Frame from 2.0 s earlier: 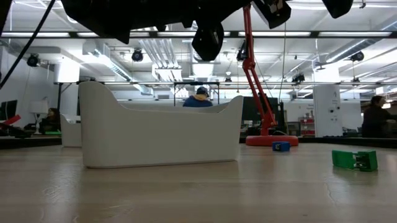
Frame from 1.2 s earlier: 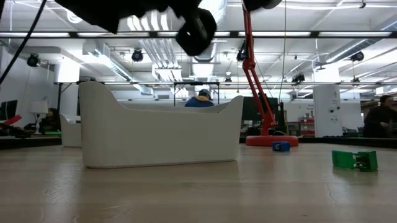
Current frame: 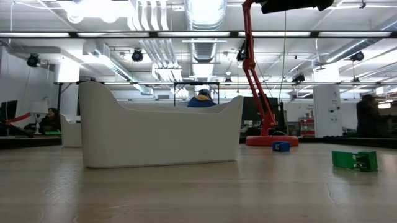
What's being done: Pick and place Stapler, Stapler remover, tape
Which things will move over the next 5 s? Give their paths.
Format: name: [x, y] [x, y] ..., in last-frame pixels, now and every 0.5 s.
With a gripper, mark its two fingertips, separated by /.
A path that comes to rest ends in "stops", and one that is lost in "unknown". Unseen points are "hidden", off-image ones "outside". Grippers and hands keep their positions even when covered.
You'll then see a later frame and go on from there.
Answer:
green stapler: [354, 160] [354, 160] [354, 160] [354, 160] [354, 160] [354, 156] [352, 136] [351, 116] hidden hidden hidden
robot's right gripper: [255, 2]/[262, 11] [255, 2]/[262, 11] [261, 3]/[262, 16] [317, 59]/[310, 70] [369, 114]/[350, 123] [387, 169]/[347, 156] [394, 176]/[365, 165] [379, 164]/[371, 161] outside/[313, 1] outside outside

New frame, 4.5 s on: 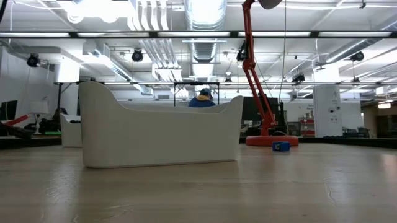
robot's right gripper: outside outside outside outside outside outside outside outside/[288, 1] outside outside outside/[257, 1]

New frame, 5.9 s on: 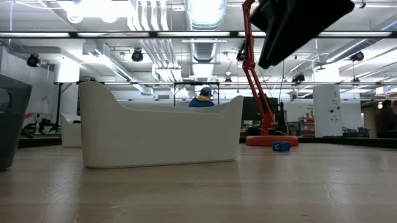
small blue stapler: [281, 146] [281, 146] [281, 146] [281, 146] [281, 146] [279, 147] [279, 146] [280, 146] [267, 116] [244, 42] [231, 24]
robot's left gripper: outside outside outside outside outside outside outside outside outside outside [186, 10]/outside
robot's right gripper: [271, 63]/[265, 65] [286, 98]/[283, 98] [286, 123]/[280, 120] [286, 134]/[278, 129] [287, 145]/[278, 139] [284, 148]/[276, 142] [284, 151]/[277, 146] [283, 149]/[281, 148] [272, 124]/[270, 123] [249, 43]/[248, 40] [221, 26]/[221, 21]

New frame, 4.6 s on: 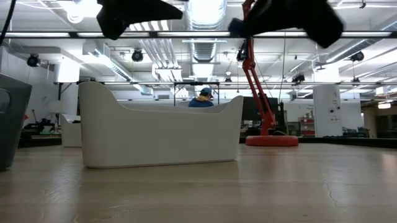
small blue stapler: [239, 27] [230, 24] [220, 20] [210, 17] [210, 14] [210, 12] [208, 11] hidden hidden hidden hidden
robot's left gripper: [178, 1]/outside [186, 10]/outside [194, 12]/outside [204, 12]/outside [209, 9]/[213, 1] [210, 7]/outside [206, 2]/outside outside outside outside outside
robot's right gripper: [244, 36]/[243, 33] [217, 27]/[218, 21] [212, 25]/[213, 19] [211, 23]/[212, 18] [211, 24]/[212, 19] [211, 27]/[213, 13] outside outside [248, 19]/[253, 7] [247, 22]/[252, 9] [245, 22]/[251, 10]

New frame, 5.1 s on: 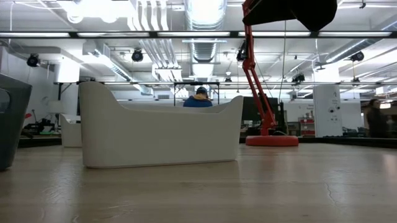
robot's left gripper: outside [60, 28]/[52, 19] [149, 29]/[149, 28] [157, 19]/[157, 19] [118, 5]/[118, 5] [101, 15]/[100, 15] [86, 19]/[86, 18] [75, 29]/[74, 28] [80, 44]/[79, 43] [81, 46]/[80, 46] [81, 47]/[80, 47]
robot's right gripper: [245, 22]/[251, 10] [242, 46]/[246, 39] [235, 69]/[235, 69] [240, 50]/[240, 50] [266, 24]/[266, 24] [292, 28]/[292, 28] [311, 35]/[311, 35] [324, 42]/[324, 42] [318, 55]/[318, 55] [316, 61]/[316, 61] [316, 62]/[316, 62]

